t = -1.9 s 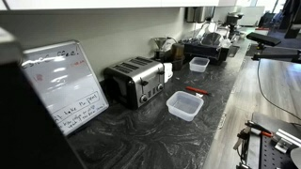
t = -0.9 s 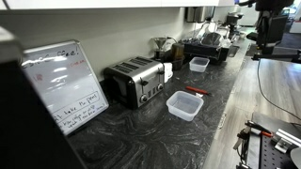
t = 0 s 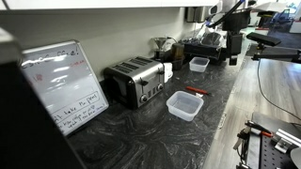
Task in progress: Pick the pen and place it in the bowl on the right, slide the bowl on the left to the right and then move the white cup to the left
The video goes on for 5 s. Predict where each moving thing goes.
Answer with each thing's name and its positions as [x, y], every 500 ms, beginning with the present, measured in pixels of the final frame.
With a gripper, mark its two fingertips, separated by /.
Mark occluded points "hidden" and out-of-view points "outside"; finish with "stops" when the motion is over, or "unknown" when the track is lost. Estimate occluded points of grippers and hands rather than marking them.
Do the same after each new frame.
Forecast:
red pen: [198, 91] [198, 91] [198, 91] [198, 91] [198, 91] [198, 91] [198, 91] [198, 91] [198, 91] [198, 90] [200, 84]
gripper: [229, 58]/[232, 65] [213, 60]/[214, 66] [202, 65]/[200, 70] [202, 66]/[199, 72] [201, 67]/[199, 74] [202, 76]/[199, 82] [200, 82]/[197, 89] [198, 85]/[196, 92] [196, 87]/[194, 92] [194, 89]/[193, 90] [196, 83]/[196, 84]

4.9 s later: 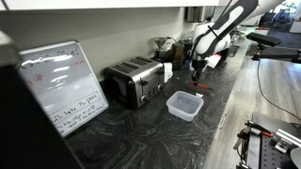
red pen: [200, 85] [200, 73] [200, 65] [199, 62] [200, 58] [201, 57] [200, 58] [201, 58] stops
gripper: [196, 84]/[195, 85] [197, 73]/[196, 74] [196, 62]/[195, 62] [195, 60]/[194, 61] [196, 55]/[195, 55] [198, 54]/[197, 54] [198, 56]/[197, 56] [200, 56]/[199, 55] [203, 56]/[202, 56] stops

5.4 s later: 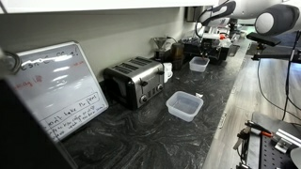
red pen: [203, 56] [202, 60] [201, 63] [200, 66] stops
gripper: [204, 58]/[202, 58] [206, 57]/[199, 56] [206, 56]/[195, 54] [204, 60]/[193, 58] [205, 57]/[195, 55] [210, 58]/[199, 56] [220, 55]/[209, 54] [227, 50]/[218, 52] [230, 44]/[224, 47] [231, 41]/[229, 44] [229, 44]/[227, 46]

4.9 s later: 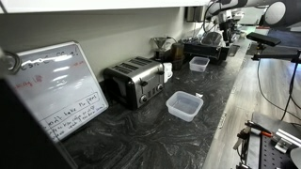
gripper: [230, 43]/[228, 46] [230, 43]/[227, 46] [226, 44]/[227, 47] [226, 49]/[231, 52] [226, 58]/[228, 60] [226, 58]/[228, 60] [222, 57]/[227, 60] [223, 61]/[233, 63] [228, 64]/[240, 66] [226, 66]/[240, 67] [229, 73]/[247, 71]

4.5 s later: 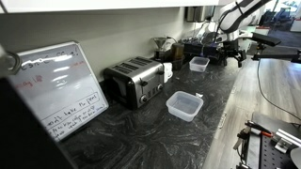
gripper: [226, 66]/[240, 67] [229, 73]/[246, 71] [230, 74]/[249, 70] [227, 74]/[245, 70] [224, 78]/[240, 72] [220, 86]/[233, 78] [213, 103]/[222, 92] [214, 107]/[221, 95] [208, 98]/[215, 87] [203, 89]/[213, 81] [203, 89]/[213, 81]

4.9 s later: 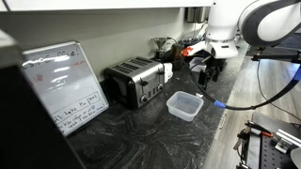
gripper: [203, 89]/[213, 81] [196, 91]/[211, 86] [185, 87]/[203, 90] [186, 82]/[205, 88] [187, 83]/[205, 89] [194, 96]/[215, 100] [189, 102]/[209, 108] [183, 101]/[201, 108] [187, 103]/[203, 110] [193, 110]/[199, 113] [193, 109]/[195, 110]

